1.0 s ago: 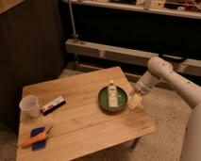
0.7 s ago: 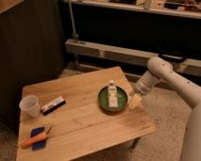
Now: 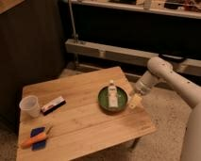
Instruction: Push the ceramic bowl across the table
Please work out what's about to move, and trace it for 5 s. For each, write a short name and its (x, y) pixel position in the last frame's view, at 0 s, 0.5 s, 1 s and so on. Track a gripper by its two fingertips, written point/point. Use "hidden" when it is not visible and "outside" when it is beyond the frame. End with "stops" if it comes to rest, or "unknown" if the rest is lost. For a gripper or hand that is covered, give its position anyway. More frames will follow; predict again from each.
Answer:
green ceramic bowl: (113, 99) (113, 99) (113, 99) (113, 99) (113, 99) (113, 99) (113, 99) (113, 99) (111, 100) (101, 103) (89, 106)
small white-labelled bottle: (113, 95) (113, 95) (113, 95) (113, 95) (113, 95) (113, 95) (113, 95) (113, 95) (111, 96) (101, 98) (90, 102)
robot's right gripper: (128, 108)/(128, 95) (128, 108)/(128, 95) (128, 108)/(129, 95) (137, 104)/(140, 87) (136, 103)/(139, 86) (127, 105)/(129, 88) (125, 105)/(126, 88) (126, 105)/(126, 89) (121, 109)/(119, 92) (111, 110)/(109, 93) (100, 112)/(96, 95)

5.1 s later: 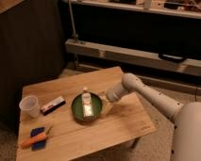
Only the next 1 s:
green ceramic bowl: (87, 107) (74, 115) (66, 120)
small white-labelled bottle: (87, 103) (73, 112) (66, 117)
robot's right gripper: (97, 113)/(93, 96) (87, 119)/(81, 102) (81, 123)/(75, 105)

